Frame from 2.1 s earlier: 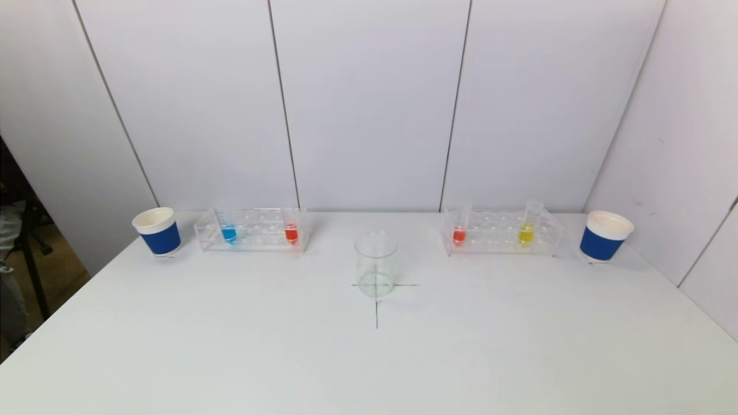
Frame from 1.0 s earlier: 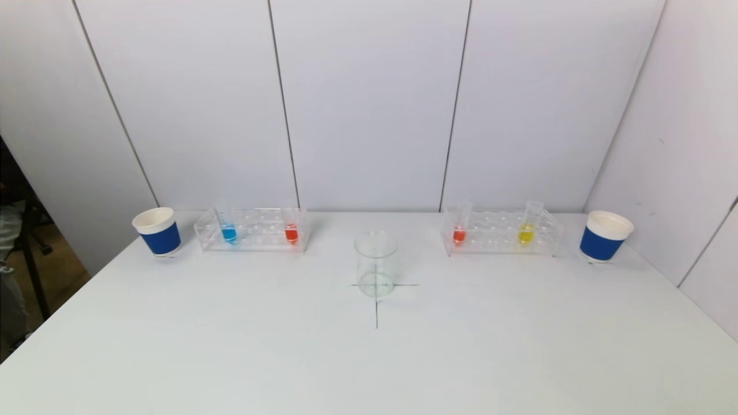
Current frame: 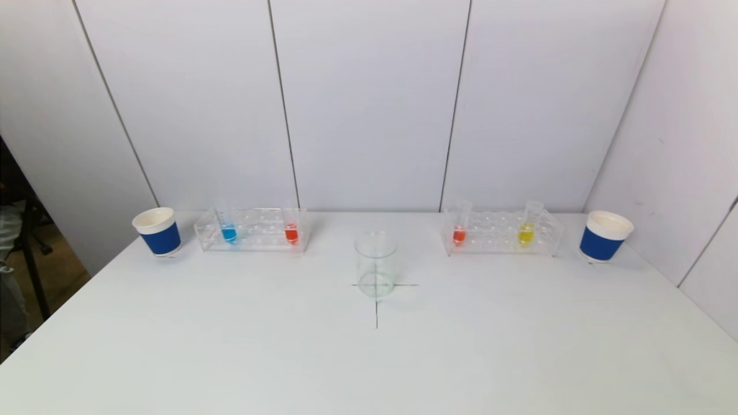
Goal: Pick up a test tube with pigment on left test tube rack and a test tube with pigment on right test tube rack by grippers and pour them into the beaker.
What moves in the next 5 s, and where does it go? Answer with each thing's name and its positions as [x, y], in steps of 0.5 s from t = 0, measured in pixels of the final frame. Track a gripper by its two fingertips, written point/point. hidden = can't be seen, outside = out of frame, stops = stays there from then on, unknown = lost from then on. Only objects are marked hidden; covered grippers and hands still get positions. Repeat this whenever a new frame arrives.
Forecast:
robot's right gripper: outside outside [693, 92]/outside [604, 149]/[667, 149] [558, 178]/[612, 177] [536, 191]/[586, 191] [530, 200]/[578, 203] [526, 205]/[573, 208] [523, 206]/[569, 209] [518, 206]/[563, 209] [516, 207]/[560, 210]

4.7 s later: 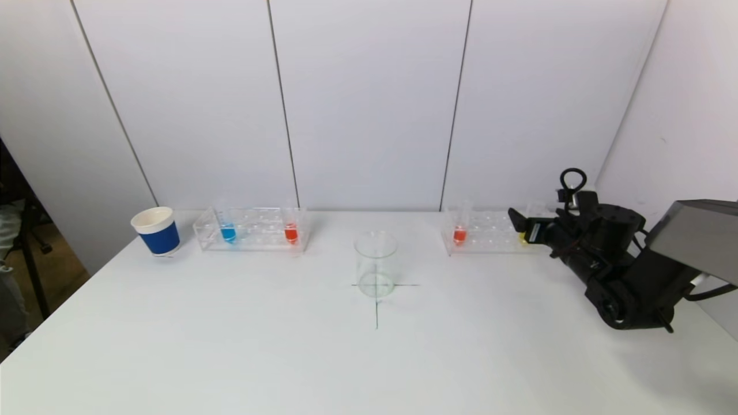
test tube with yellow pigment: [530, 224] [530, 224] [530, 224] [530, 224] [530, 224] [530, 224] [530, 223] [531, 221] [534, 215] [538, 208] [543, 198]
robot's right gripper: [517, 206]/[561, 209] [514, 207]/[558, 210] [512, 206]/[556, 209] [512, 206]/[556, 209] [512, 206]/[556, 209] [516, 206]/[552, 208] [528, 207]/[540, 208] [528, 207]/[540, 208] [531, 201]/[542, 202] [535, 193]/[547, 194] [542, 183]/[554, 184]

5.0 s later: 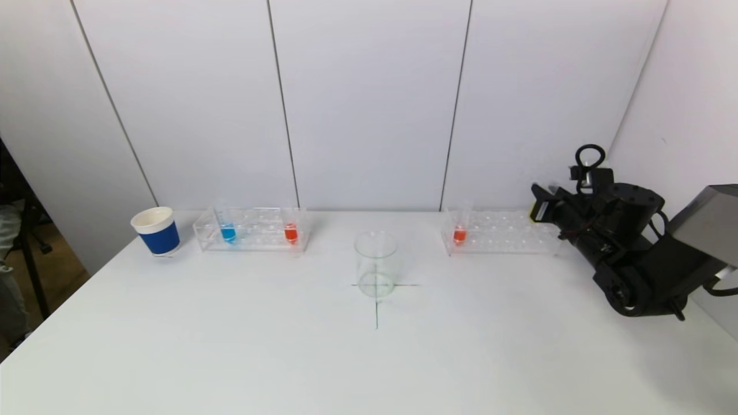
test tube with yellow pigment: [543, 198] [547, 180] [539, 145] [514, 127] [488, 115] [458, 120] [432, 131] [416, 146] [408, 157] [402, 165] [398, 172]
robot's right gripper: [542, 183]/[554, 184] [546, 164]/[559, 164] [536, 126]/[550, 125] [512, 96]/[525, 93] [479, 94]/[492, 89] [447, 102]/[457, 95] [419, 115]/[428, 105] [404, 138]/[411, 126] [395, 152]/[400, 140] [386, 160]/[391, 147] [381, 167]/[386, 154]

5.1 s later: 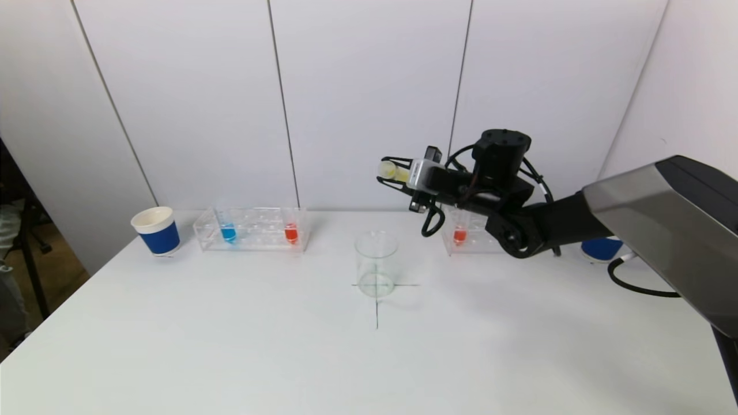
test tube with yellow pigment: [397, 174] [396, 176] [397, 185] [397, 197] [395, 205] stops
robot's right gripper: [381, 169]/[385, 156] [380, 171]/[385, 158] [382, 180]/[386, 167] [383, 194]/[387, 182] [382, 204]/[384, 191] [376, 211]/[377, 199] [378, 210]/[377, 197] [381, 209]/[380, 197] stops

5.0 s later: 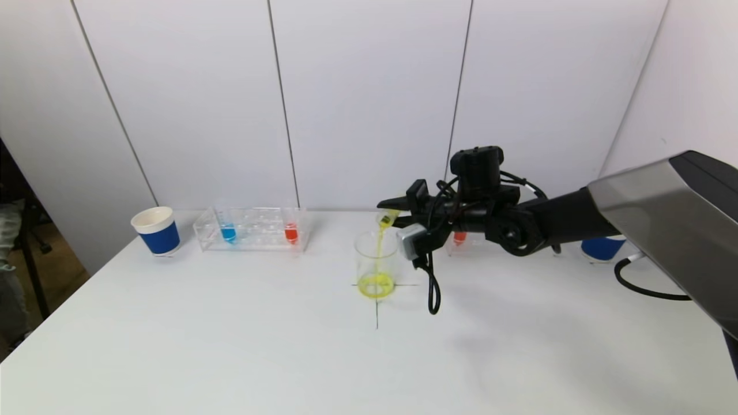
test tube with yellow pigment: [394, 209] [397, 210] [397, 210] [397, 209] [396, 208] [394, 205] [394, 190] [404, 166] [428, 126] [486, 108] [549, 93]
robot's right gripper: [384, 212]/[381, 201] [387, 213]/[382, 202] [387, 213]/[382, 203] [388, 213]/[382, 203] [388, 210]/[382, 201] [387, 210]/[382, 199] [383, 194]/[381, 181] [392, 168]/[393, 153] [410, 127]/[416, 112] [471, 69]/[482, 59] [541, 43]/[555, 39]

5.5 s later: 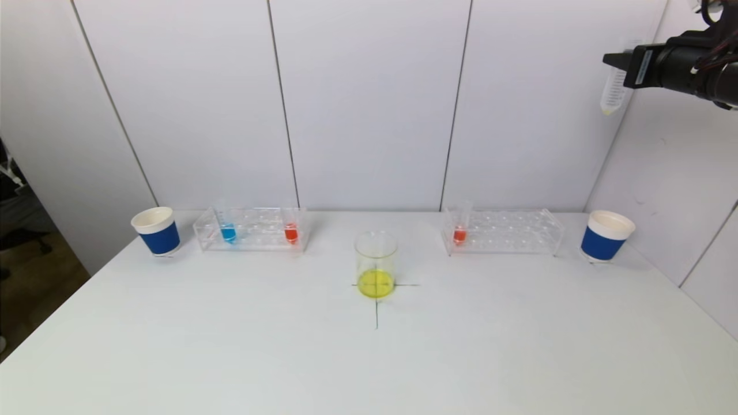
test tube with yellow pigment: [617, 78] [656, 99] [657, 123] [644, 149] [639, 170] [635, 191] [628, 206] [624, 211] [620, 215] [617, 219] [615, 222]
robot's right gripper: [610, 51]/[625, 50] [652, 74]/[667, 74] [653, 99]/[667, 99] [635, 127]/[648, 128] [624, 152]/[636, 153] [629, 172]/[642, 173] [621, 189]/[634, 190] [617, 193]/[629, 195] [616, 194]/[628, 195] [616, 193]/[629, 194] [602, 192]/[639, 197]

